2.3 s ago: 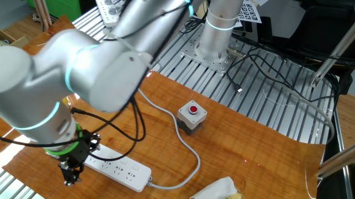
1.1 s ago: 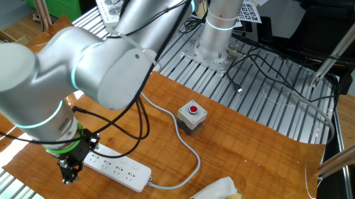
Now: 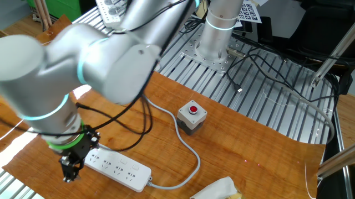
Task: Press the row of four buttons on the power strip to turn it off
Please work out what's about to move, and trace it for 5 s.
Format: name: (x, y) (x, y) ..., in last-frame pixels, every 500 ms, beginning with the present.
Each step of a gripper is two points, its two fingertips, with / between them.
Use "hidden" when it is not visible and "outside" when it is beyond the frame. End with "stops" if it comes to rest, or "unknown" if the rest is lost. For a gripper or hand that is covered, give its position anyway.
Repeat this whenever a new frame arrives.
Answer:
gripper: (79, 177)/(96, 149) (78, 178)/(96, 149) (81, 175)/(99, 147) (81, 177)/(98, 149) (83, 176)/(100, 148) (83, 178)/(100, 150) (83, 179)/(101, 151) (84, 179)/(101, 152) (85, 179)/(102, 151) (85, 173)/(100, 144) (91, 163)/(100, 134)

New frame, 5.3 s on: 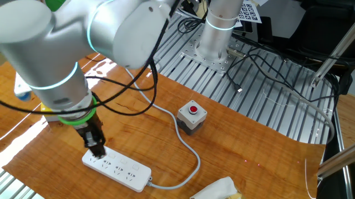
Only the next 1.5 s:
gripper: (103, 156)/(100, 132) (118, 146)/(110, 138) (127, 141)/(127, 141) (138, 139)/(138, 139)

